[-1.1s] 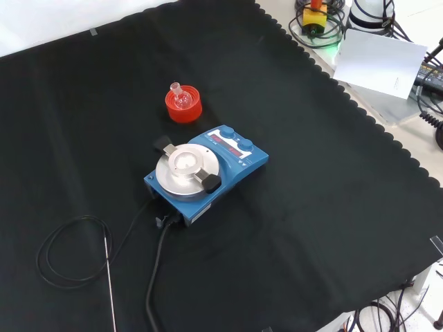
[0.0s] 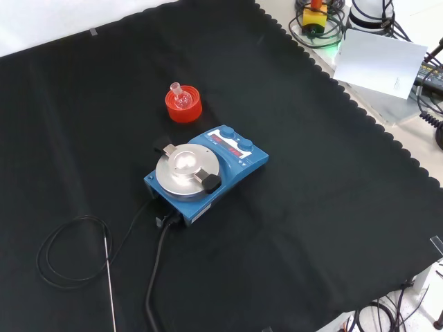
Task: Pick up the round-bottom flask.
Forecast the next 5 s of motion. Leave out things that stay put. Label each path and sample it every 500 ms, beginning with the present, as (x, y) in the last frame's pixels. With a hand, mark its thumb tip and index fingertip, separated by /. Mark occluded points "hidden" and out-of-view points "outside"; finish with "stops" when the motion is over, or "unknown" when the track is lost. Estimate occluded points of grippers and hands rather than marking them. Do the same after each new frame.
white and black robot hand: outside outside outside (199, 48)/(162, 41) (195, 61)/(157, 53) (191, 69)/(152, 62) (188, 81)/(153, 75) (186, 88)/(153, 83) (185, 91)/(152, 88) (185, 94)/(156, 92) (184, 93)/(164, 91)

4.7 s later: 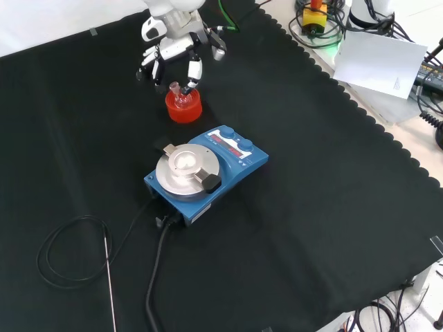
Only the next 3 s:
clear glass round-bottom flask: (181, 96) (180, 95) (180, 95) (180, 95) (180, 95) (178, 90) (177, 82)
white and black robot hand: (184, 93)/(161, 91) (184, 93)/(165, 91) (184, 91)/(165, 90) (184, 89)/(166, 88) (185, 87)/(167, 85) (186, 83)/(167, 82) (186, 74)/(167, 73)

